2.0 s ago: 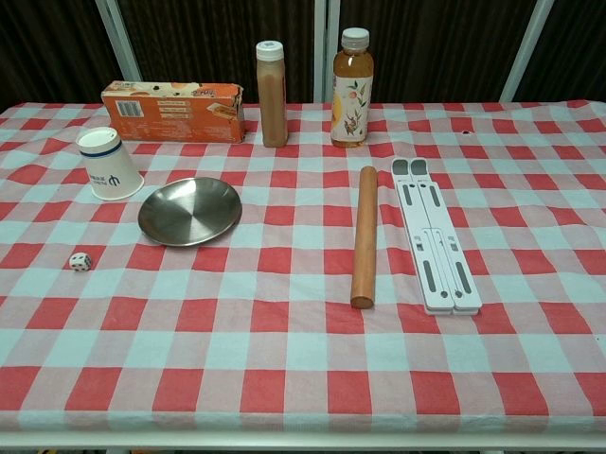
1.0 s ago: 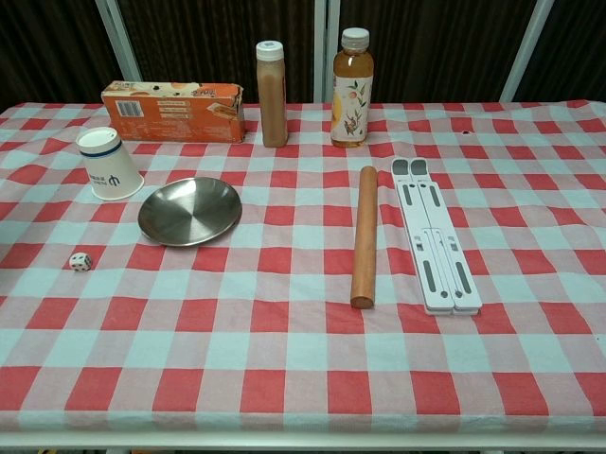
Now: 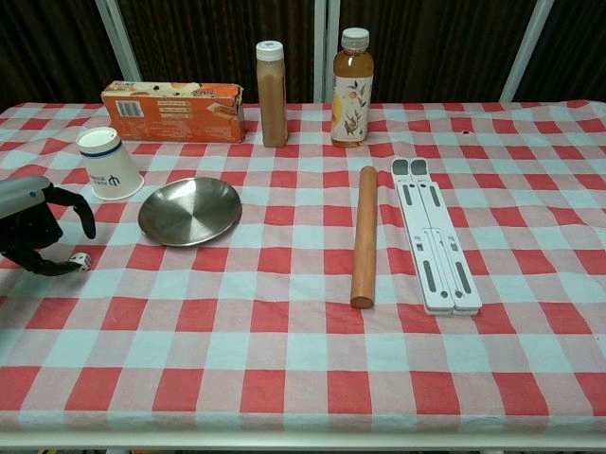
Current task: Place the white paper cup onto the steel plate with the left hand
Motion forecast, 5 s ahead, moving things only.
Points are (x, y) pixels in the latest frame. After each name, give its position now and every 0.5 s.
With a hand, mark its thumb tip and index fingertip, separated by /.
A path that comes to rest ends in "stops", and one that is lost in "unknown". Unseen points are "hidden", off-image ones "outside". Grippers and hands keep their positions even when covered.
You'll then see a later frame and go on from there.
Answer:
white die: (80, 262) (80, 262) (87, 257) (162, 205) (180, 205) (186, 197) stops
white paper cup: (110, 165) (110, 165) (110, 165) (110, 165) (110, 165) (110, 165) (110, 165) (110, 164) (109, 164) (136, 155) (188, 164)
left robot hand: (80, 266)/(92, 236) (77, 270)/(86, 252) (84, 264)/(91, 247) (159, 211)/(166, 196) (172, 206)/(181, 184) (84, 152)/(93, 108) (89, 162)/(89, 117) (112, 165)/(109, 125) (112, 162)/(105, 126) (139, 153)/(136, 117) (192, 166)/(196, 126)

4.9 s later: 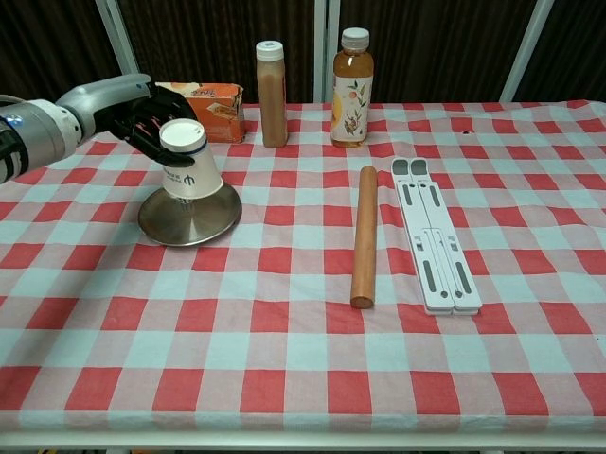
white paper cup: (189, 160) (184, 180) (186, 188) (187, 199) (187, 194) (187, 188) (184, 190) (182, 183) (187, 190) (140, 134) (116, 152)
left robot hand: (193, 162)/(197, 122) (187, 181)/(191, 143) (189, 190)/(195, 153) (189, 201)/(198, 164) (190, 197)/(197, 159) (190, 193)/(198, 155) (187, 194)/(194, 156) (186, 185)/(190, 149) (189, 193)/(196, 154) (143, 133)/(138, 95) (111, 144)/(112, 102)

